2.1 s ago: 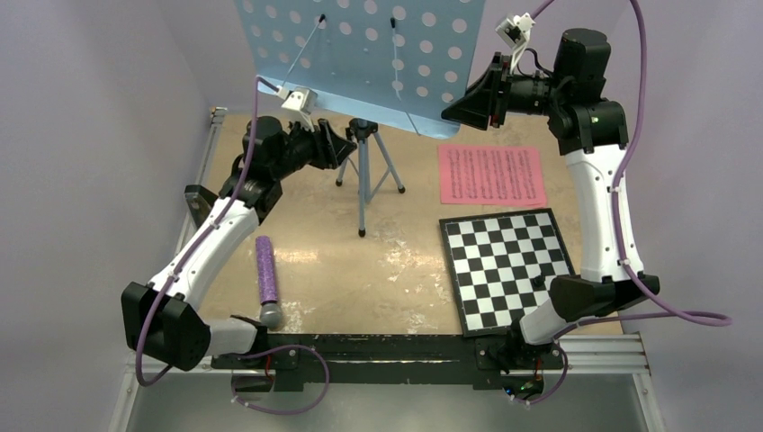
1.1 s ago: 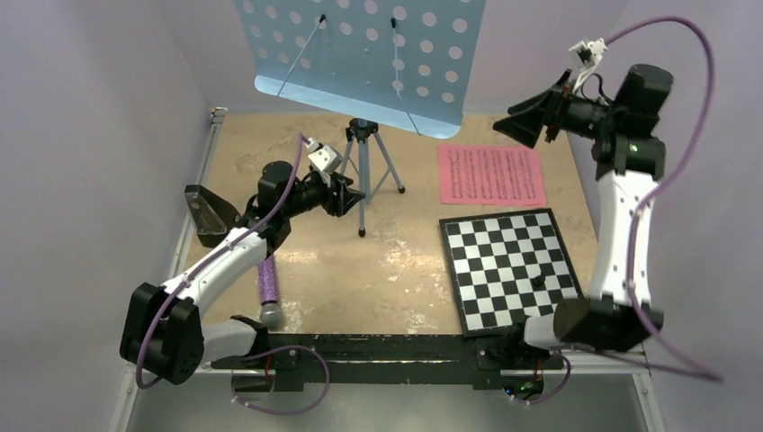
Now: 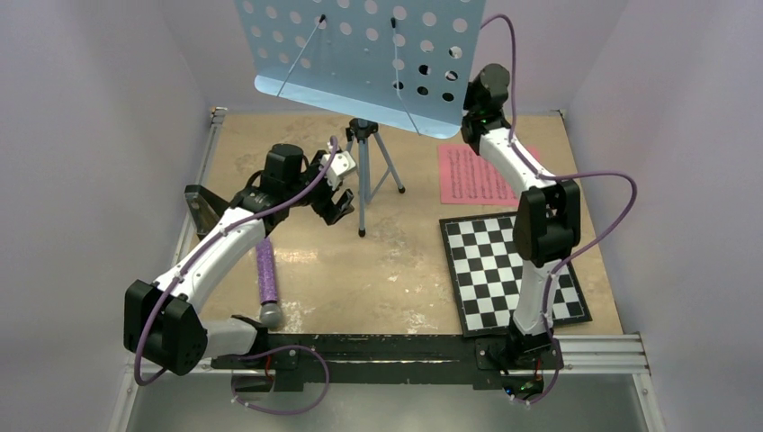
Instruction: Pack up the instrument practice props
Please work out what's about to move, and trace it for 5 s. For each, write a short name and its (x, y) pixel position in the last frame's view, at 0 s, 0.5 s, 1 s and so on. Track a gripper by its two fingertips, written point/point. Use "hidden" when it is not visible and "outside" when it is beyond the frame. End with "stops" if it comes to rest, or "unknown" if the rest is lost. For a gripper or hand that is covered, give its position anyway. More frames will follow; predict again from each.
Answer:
light blue tripod music stand: (362, 86) (362, 86) (362, 86) (364, 87) (364, 91) (361, 104) (363, 134) (359, 164) (348, 171) stops
robot's left gripper: (337, 183)/(353, 208) (339, 184)/(356, 209) (355, 176)/(376, 203) (365, 177)/(374, 189) (358, 194)/(360, 196) (350, 212)/(353, 215) (348, 223)/(351, 227) (364, 230)/(364, 230) (363, 229)/(364, 231) (348, 223)/(360, 232) (365, 235)/(365, 235)
robot's right gripper: (384, 116)/(384, 93) (361, 119)/(360, 100) (352, 113)/(351, 107) (352, 113)/(351, 107) (350, 118)/(350, 113) (350, 124)/(351, 123) (353, 154)/(356, 157) (352, 184)/(355, 187) (353, 186)/(369, 202) (383, 168)/(395, 186) (390, 161)/(403, 170)

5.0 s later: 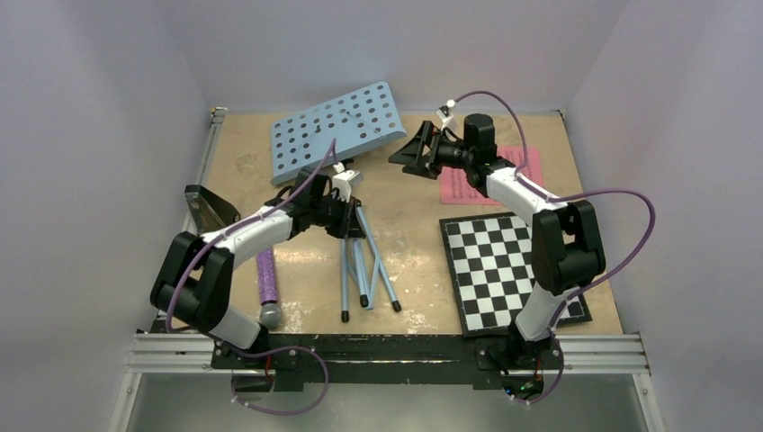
robot's left gripper: (364, 235)/(364, 235) (369, 233)/(369, 233) (324, 196)/(336, 196) (322, 258)/(339, 249) (333, 260)/(349, 250) (337, 258)/(351, 249) (330, 260)/(347, 252) (313, 247)/(333, 247) (288, 225)/(315, 231) (289, 230)/(315, 238) (291, 229)/(320, 241)
robot's right gripper: (390, 160)/(403, 170) (393, 180)/(408, 185) (365, 202)/(383, 195) (343, 237)/(365, 237) (343, 230)/(367, 228) (333, 229)/(358, 226) (343, 222)/(371, 217) (337, 241)/(366, 233) (343, 241)/(356, 238) (339, 249)/(353, 252) (359, 220)/(389, 216)

